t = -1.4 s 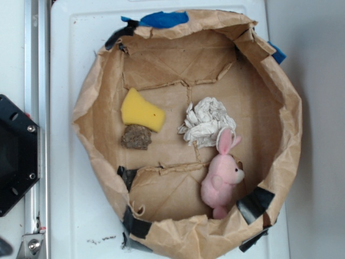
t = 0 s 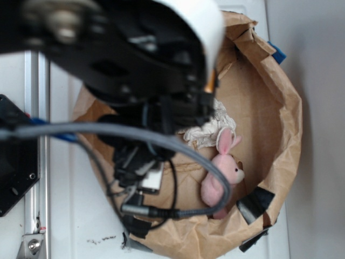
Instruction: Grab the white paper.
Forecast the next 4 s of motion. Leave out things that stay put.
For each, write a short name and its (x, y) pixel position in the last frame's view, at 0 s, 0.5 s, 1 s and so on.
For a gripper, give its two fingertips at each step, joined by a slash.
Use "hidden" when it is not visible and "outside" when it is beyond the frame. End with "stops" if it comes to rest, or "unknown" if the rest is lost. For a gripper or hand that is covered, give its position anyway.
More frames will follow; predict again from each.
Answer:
robot's right gripper: (162, 91)/(152, 166) (175, 96)/(160, 169) (202, 94)/(187, 151) (234, 83)/(217, 133) (213, 112)/(191, 161) (212, 115)/(191, 162) (212, 111)/(193, 157) (210, 116)/(194, 150) (205, 123)/(196, 144)

